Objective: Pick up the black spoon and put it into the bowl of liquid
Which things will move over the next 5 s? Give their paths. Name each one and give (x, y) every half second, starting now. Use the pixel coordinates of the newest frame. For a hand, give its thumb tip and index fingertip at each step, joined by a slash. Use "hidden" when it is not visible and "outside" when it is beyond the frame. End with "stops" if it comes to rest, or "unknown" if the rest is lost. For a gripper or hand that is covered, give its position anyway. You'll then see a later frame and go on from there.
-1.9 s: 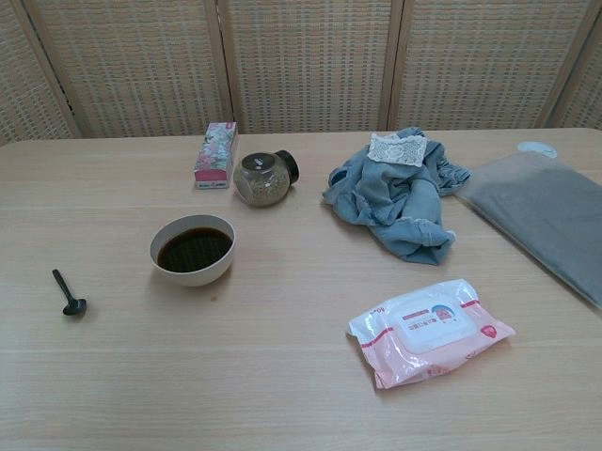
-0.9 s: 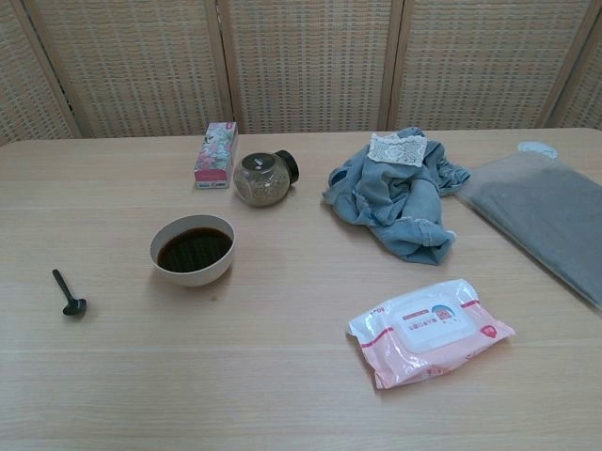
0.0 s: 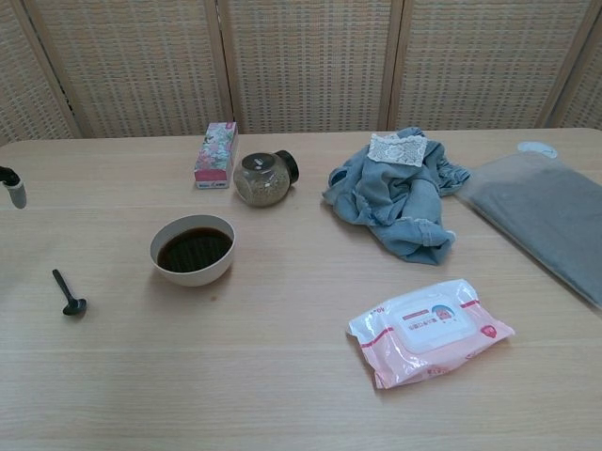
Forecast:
black spoon: (69, 295) (69, 295) (69, 295) (69, 295) (69, 295) (69, 295) (71, 295) (71, 295) (72, 296) (75, 293) (78, 284)
robot hand: (0, 235)/(21, 206) (17, 256)/(42, 234) (34, 272)/(52, 255) (45, 279)/(62, 262) (48, 278)/(61, 266) (51, 280)/(63, 269) (57, 280)/(67, 271) (58, 281)/(67, 273) (54, 285)/(63, 276) (50, 287)/(56, 280) (51, 279)/(56, 274)

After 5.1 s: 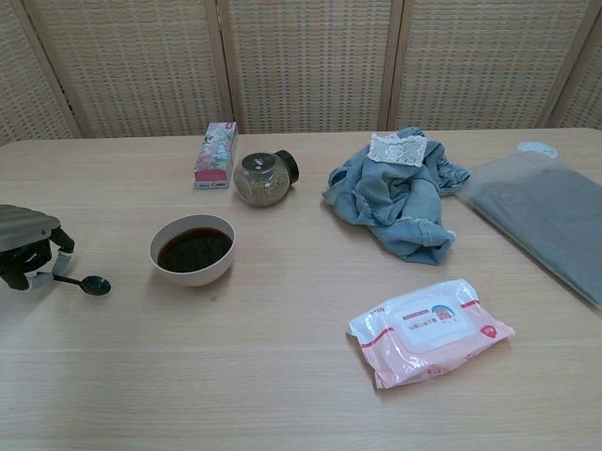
black spoon: (78, 282) (66, 235) (82, 197) (135, 213) (173, 229) (207, 234) (197, 228) (201, 233) (199, 233) (197, 237) (206, 236)
robot hand: (51, 277)/(56, 272) (39, 223)/(45, 219) (60, 173)/(68, 170) (120, 183)/(128, 181) (160, 196)/(169, 194) (196, 202)/(205, 199) (183, 199)/(193, 195) (189, 204)/(198, 200) (186, 205)/(195, 201) (185, 210)/(195, 206) (194, 210)/(203, 206)

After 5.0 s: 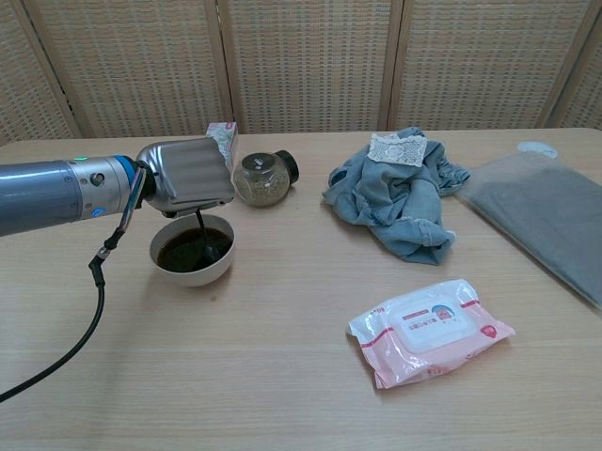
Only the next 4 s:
black spoon: (206, 236) (183, 245) (209, 240) (188, 231) (187, 244) stops
robot hand: (194, 210)/(203, 206) (172, 218)/(181, 215) (198, 210)/(207, 207) (173, 199)/(182, 196) (167, 203)/(181, 200) (145, 174)/(194, 145) (68, 153)/(119, 97) outside outside

